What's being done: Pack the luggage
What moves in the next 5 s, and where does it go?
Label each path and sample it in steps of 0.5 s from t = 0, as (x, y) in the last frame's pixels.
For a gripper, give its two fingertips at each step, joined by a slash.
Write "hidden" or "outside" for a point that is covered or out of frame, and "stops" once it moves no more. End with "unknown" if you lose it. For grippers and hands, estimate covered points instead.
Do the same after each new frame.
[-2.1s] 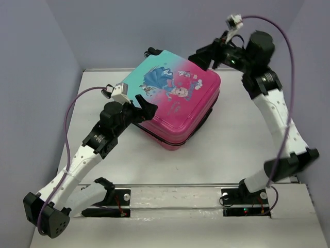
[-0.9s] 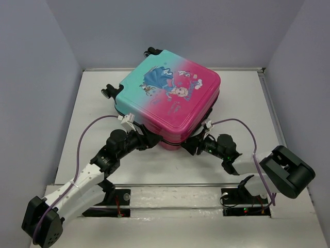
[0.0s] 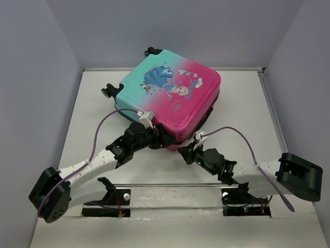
robot's left gripper: (166, 139)/(175, 138) (169, 138)/(182, 137) (116, 97)/(128, 91) (109, 93)/(118, 84) (116, 87)/(118, 81) (111, 100)/(113, 94) (125, 120)/(128, 115) (163, 134)/(163, 134) (141, 124)/(155, 123) (135, 133)/(153, 135) (134, 127)/(152, 133)
robot's right gripper: (176, 150)/(176, 150) (168, 146)/(168, 146) (165, 148)/(165, 148) (164, 149)/(164, 148) (163, 149)/(163, 149) (156, 147)/(156, 147) (158, 139)/(158, 139) (158, 144)/(158, 144) (168, 145)/(168, 145) (172, 143)/(172, 143) (179, 141)/(179, 141)

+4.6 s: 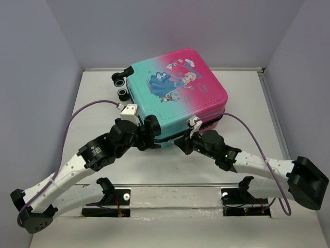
pink and teal suitcase: (173, 96) (174, 96) (175, 95) (176, 91) (174, 89) (174, 89) (175, 90) (175, 90) (176, 89) (180, 87) (186, 87)
robot's left gripper: (136, 132)/(154, 134) (134, 126)/(152, 132) (146, 128)/(156, 134) (174, 128)/(177, 130) (185, 123)/(188, 125) (185, 124)/(188, 125) (185, 124)/(188, 124) (185, 124)/(188, 124) (184, 124)/(187, 124) (198, 114)/(201, 114) (207, 117)/(210, 117)
robot's right gripper: (174, 142)/(174, 142) (178, 143)/(180, 141) (195, 129)/(199, 129) (203, 113)/(206, 113) (199, 121)/(203, 119) (194, 128)/(197, 126) (197, 130)/(201, 128) (193, 129)/(197, 126) (191, 131)/(191, 131) (183, 131)/(183, 131) (183, 129)/(183, 129)

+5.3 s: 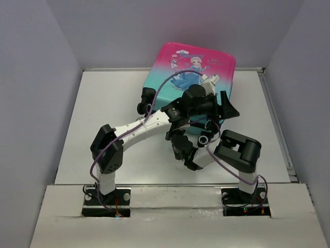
pink and teal suitcase: (190, 89) (187, 93) (186, 93) (191, 95) (196, 96) (199, 97) (199, 99) (199, 101) (197, 99) stops
robot's left gripper: (228, 113)/(239, 114) (167, 83)/(182, 86) (128, 124)/(145, 124) (138, 119)/(148, 120) (155, 125)/(164, 125) (163, 126)/(171, 124) (166, 130)/(173, 128) (166, 133)/(177, 132) (159, 126)/(170, 122) (156, 125)/(166, 121) (144, 132)/(151, 130)
robot's right gripper: (166, 122)/(167, 122) (171, 131)/(171, 131) (172, 133)/(172, 133) (172, 133)/(172, 133) (177, 131)/(177, 131) (157, 130)/(157, 130) (152, 139)/(161, 136) (161, 142)/(173, 134) (151, 135)/(163, 127) (154, 126)/(162, 122) (154, 124)/(164, 120)

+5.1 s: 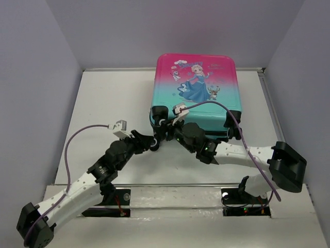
pink and teal suitcase: (196, 98) (197, 97) (198, 96) (199, 95) (200, 95) (200, 96) (201, 96) (201, 96) (203, 100) (203, 102) (203, 102)
robot's left gripper: (146, 138)/(152, 136) (154, 130)/(161, 130) (156, 126)/(158, 126) (152, 124)/(159, 125) (150, 124)/(161, 126) (156, 126)/(165, 129) (155, 126)/(166, 131) (160, 124)/(160, 124) (145, 120)/(145, 120) (150, 120)/(150, 120) (154, 141)/(161, 146)
robot's right gripper: (154, 124)/(164, 120) (154, 124)/(163, 119) (154, 123)/(164, 118) (155, 122)/(164, 117) (156, 123)/(165, 118) (157, 122)/(166, 118) (158, 123)/(167, 118) (158, 124)/(167, 119) (167, 132)/(175, 127) (174, 141)/(181, 135) (175, 138)/(183, 133)

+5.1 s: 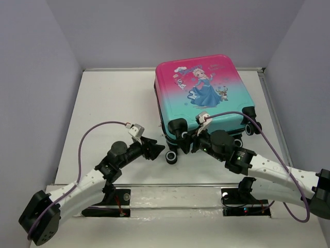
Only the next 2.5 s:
pink and teal suitcase: (203, 102) (204, 101) (206, 101) (207, 101) (204, 101) (191, 105)
robot's left gripper: (156, 140)/(164, 145) (160, 132)/(168, 137) (168, 132)/(168, 132) (163, 124)/(163, 124) (135, 112)/(150, 110) (111, 110)/(126, 107)
robot's right gripper: (176, 138)/(184, 133) (177, 139)/(185, 133) (178, 138)/(186, 132) (177, 140)/(185, 134) (170, 139)/(177, 133) (139, 141)/(151, 129)

